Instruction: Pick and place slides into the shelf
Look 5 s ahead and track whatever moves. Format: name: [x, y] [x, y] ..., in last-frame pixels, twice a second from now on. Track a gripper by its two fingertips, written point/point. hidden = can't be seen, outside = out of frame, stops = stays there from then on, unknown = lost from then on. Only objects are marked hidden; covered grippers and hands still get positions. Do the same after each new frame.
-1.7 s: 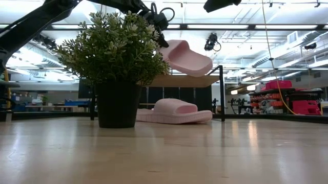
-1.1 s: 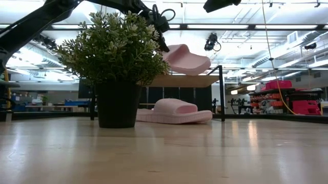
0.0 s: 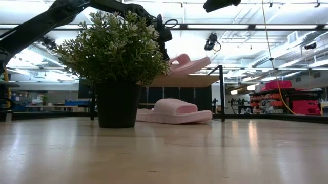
robot's left gripper: [171, 62]/[171, 60] [172, 63]/[173, 61] [174, 64]/[176, 60] [176, 60]/[179, 59] [187, 50]/[191, 47] [200, 44]/[205, 41] [200, 50]/[208, 50] [200, 55]/[210, 57] [206, 61]/[215, 65] [203, 63]/[210, 69] [203, 66]/[207, 69]
robot's right gripper: [203, 8]/[206, 12] [203, 8]/[206, 12] [203, 8]/[205, 11] [206, 12]/[208, 15] [212, 7]/[214, 11] outside outside outside outside stops

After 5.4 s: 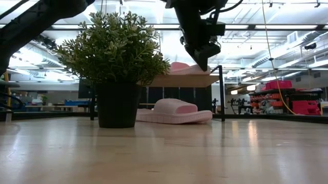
pink slide sandal: [176, 69] [172, 69] [166, 69] [164, 69] [162, 69] [160, 69] stops
wooden shelf with black frame: [157, 87] [155, 87] [155, 87] [153, 87] [152, 86] [149, 86] stops
robot's left gripper: [201, 68]/[203, 70] [195, 67]/[196, 68] [182, 66]/[183, 67] [176, 68]/[178, 69] [173, 67]/[174, 68] [169, 66]/[170, 67] [166, 60]/[168, 61] [166, 59]/[168, 60] [164, 62]/[167, 63] [163, 62]/[168, 63] [172, 44]/[180, 43]
robot's right gripper: outside outside outside outside outside outside outside outside outside outside outside/[264, 3]

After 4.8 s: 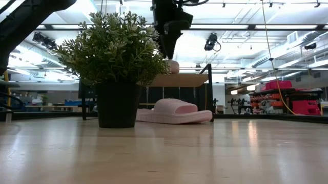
robot's left gripper: [163, 57]/[169, 58] [184, 24]/[192, 17] [188, 25]/[197, 17] [176, 28]/[184, 18] [160, 28]/[165, 20] [157, 29]/[159, 22] [156, 30]/[158, 24] [158, 27]/[160, 21] stops
robot's right gripper: outside [272, 3]/[268, 12] [266, 21]/[262, 31] [263, 23]/[261, 33] [243, 29]/[247, 40] [221, 53]/[233, 64] [215, 76]/[230, 88] [201, 94]/[218, 108] [198, 105]/[215, 118] [198, 112]/[209, 121] [206, 120]/[209, 121]

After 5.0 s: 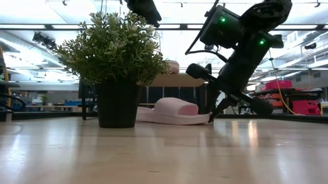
pink slide sandal: [172, 112] [202, 109] [232, 106] [249, 99] [252, 71] [236, 54] [217, 41] [205, 35] [206, 39] [207, 43] [202, 44]
robot's left gripper: [159, 26]/[161, 20] [159, 26]/[161, 20] [159, 26]/[161, 20] [159, 26]/[161, 20] [159, 26]/[161, 20] [164, 18]/[166, 10] [169, 10]/[169, 0] [166, 10]/[167, 0] [161, 11]/[161, 2] stops
robot's right gripper: [206, 120]/[209, 121] [242, 111]/[244, 112] [279, 93]/[281, 93] [294, 81]/[295, 81] [286, 41]/[288, 41] [263, 25]/[264, 25] [241, 16]/[242, 16] [216, 9]/[216, 9] [214, 17]/[213, 17] [209, 16]/[209, 16] [198, 27]/[198, 27]

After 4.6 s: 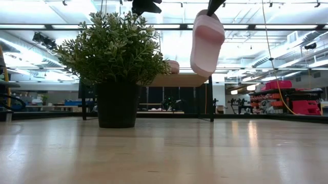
pink slide sandal: [207, 43] [201, 44] [196, 45] [192, 46] [194, 45] [195, 44] [195, 44] [196, 45] [198, 45] [196, 49] [193, 54]
robot's right gripper: [208, 17]/[208, 17] [197, 27]/[197, 27] [192, 19]/[192, 18] [192, 25]/[192, 24] [195, 23]/[195, 23] [196, 16]/[196, 15] [200, 10]/[199, 10] [205, 7]/[204, 6] [201, 15]/[201, 15] [191, 32]/[191, 32] [188, 36]/[187, 36]

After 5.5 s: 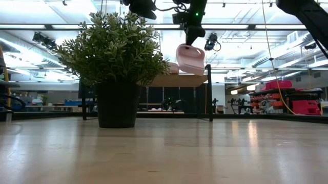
robot's right gripper: [187, 47]/[187, 47] [185, 48]/[185, 47] [185, 47]/[185, 47] [187, 60]/[187, 60] [187, 70]/[187, 69] [186, 70]/[186, 70] [188, 71]/[187, 69] [189, 64]/[187, 62] [188, 58]/[188, 58] [187, 65]/[187, 65] [186, 73]/[186, 73]

